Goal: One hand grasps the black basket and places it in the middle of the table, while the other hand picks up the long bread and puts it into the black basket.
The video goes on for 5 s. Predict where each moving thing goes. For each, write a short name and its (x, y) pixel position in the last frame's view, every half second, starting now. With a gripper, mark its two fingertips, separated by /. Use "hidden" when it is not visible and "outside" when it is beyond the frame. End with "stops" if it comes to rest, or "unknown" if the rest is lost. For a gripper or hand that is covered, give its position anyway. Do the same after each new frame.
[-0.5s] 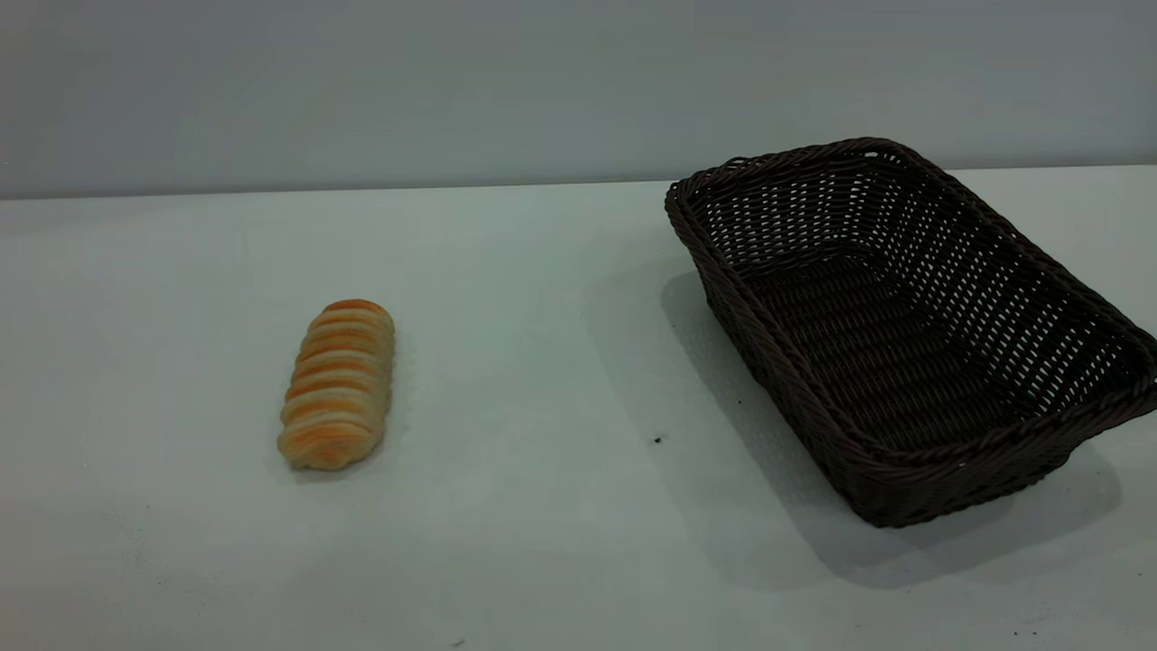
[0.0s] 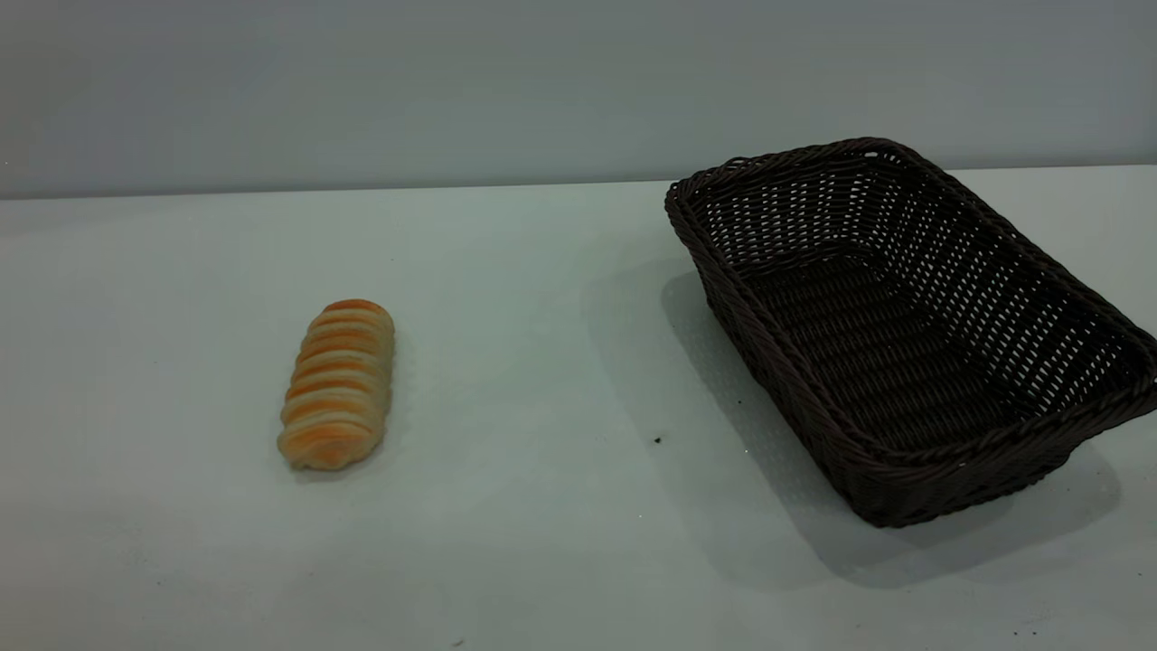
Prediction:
black wicker basket: (909, 331) (909, 331) (909, 331) (909, 331) (909, 331) (909, 331) (909, 331) (909, 331) (870, 323) (697, 276) (674, 328)
right gripper: outside outside outside outside outside outside (926, 400)/(994, 499) (954, 428)/(996, 503) (967, 419)/(992, 461) (864, 359)/(891, 368) (848, 348)/(874, 354)

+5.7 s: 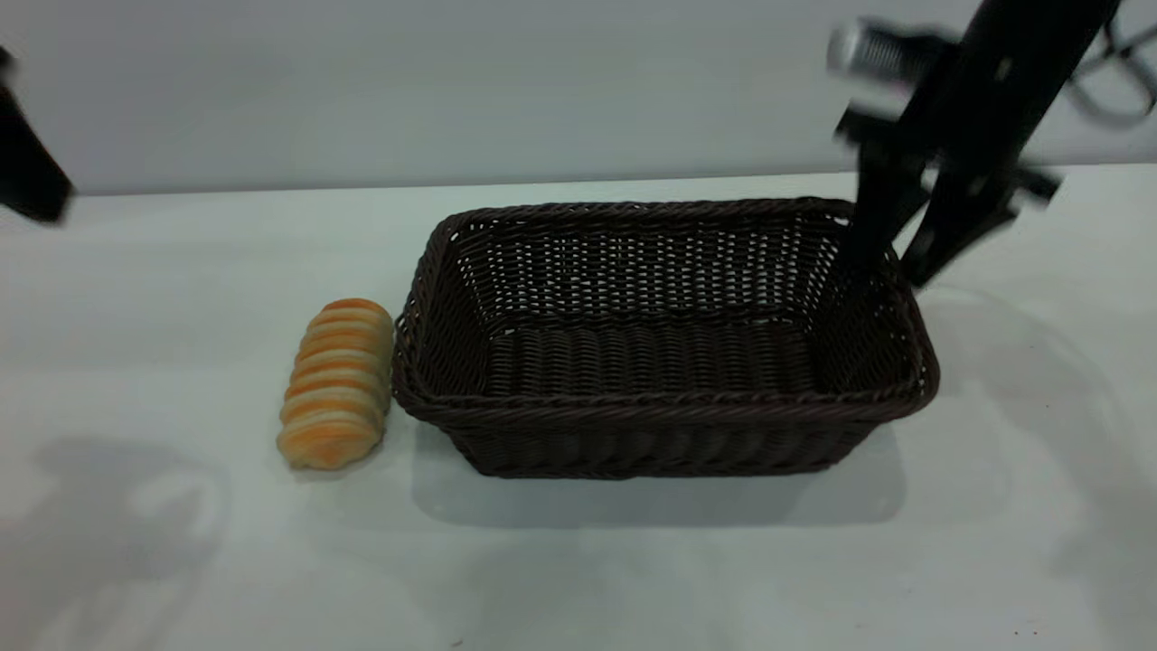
long ridged bread: (338, 385) (338, 385) (338, 385) (317, 380) (341, 113) (594, 264) (606, 357) stops
left gripper: (0, 231)/(58, 217) (139, 339)/(221, 328) (291, 397)/(365, 396) (290, 395)/(327, 389) (306, 137)/(344, 133) (561, 288)/(600, 285) (572, 276)/(615, 289) outside outside outside outside

